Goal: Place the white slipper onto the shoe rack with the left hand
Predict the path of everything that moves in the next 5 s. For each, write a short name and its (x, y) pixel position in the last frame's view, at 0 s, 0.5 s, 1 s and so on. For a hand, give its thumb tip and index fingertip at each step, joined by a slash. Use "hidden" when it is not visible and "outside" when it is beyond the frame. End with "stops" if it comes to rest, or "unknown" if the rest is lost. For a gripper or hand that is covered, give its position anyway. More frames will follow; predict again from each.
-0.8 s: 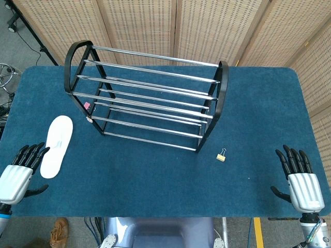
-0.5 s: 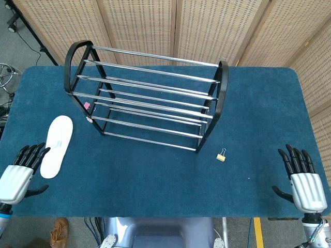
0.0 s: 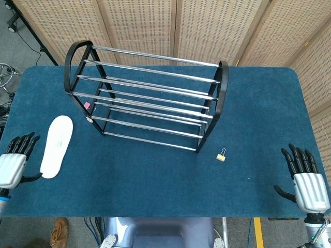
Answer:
white slipper: (56, 147) (56, 147) (56, 147) (56, 147) (57, 146) (58, 145) (64, 148) (82, 158) (109, 159) (121, 148) (124, 144)
left robot hand: (42, 174)/(40, 136) (46, 156)/(41, 121) (53, 152)/(49, 118) (60, 147)/(60, 114) (59, 142)/(61, 120) (58, 139)/(60, 127) (61, 144)/(61, 138) (78, 156)/(80, 151) (105, 157)/(109, 152) (120, 146)/(123, 141) (125, 138)/(127, 134)
right robot hand: (274, 186)/(281, 149) (276, 185)/(285, 147) (277, 184)/(286, 147) (279, 184)/(288, 146) (278, 184)/(288, 146) (278, 185)/(288, 147) (277, 185)/(287, 147) (277, 185)/(287, 147) (280, 184)/(291, 146) (283, 183)/(295, 145) (284, 183)/(297, 144)

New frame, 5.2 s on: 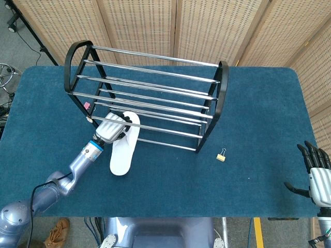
white slipper: (125, 143) (125, 137) (127, 131) (134, 126) (138, 124) (137, 124) (136, 123) stops
left robot hand: (125, 134)/(126, 131) (126, 129)/(128, 124) (129, 125)/(131, 121) (134, 121)/(137, 116) (138, 118)/(140, 113) (138, 118)/(141, 111) (139, 119)/(146, 101) (135, 124)/(145, 103) (134, 130)/(145, 109) (134, 139)/(147, 117) (132, 151)/(148, 128)

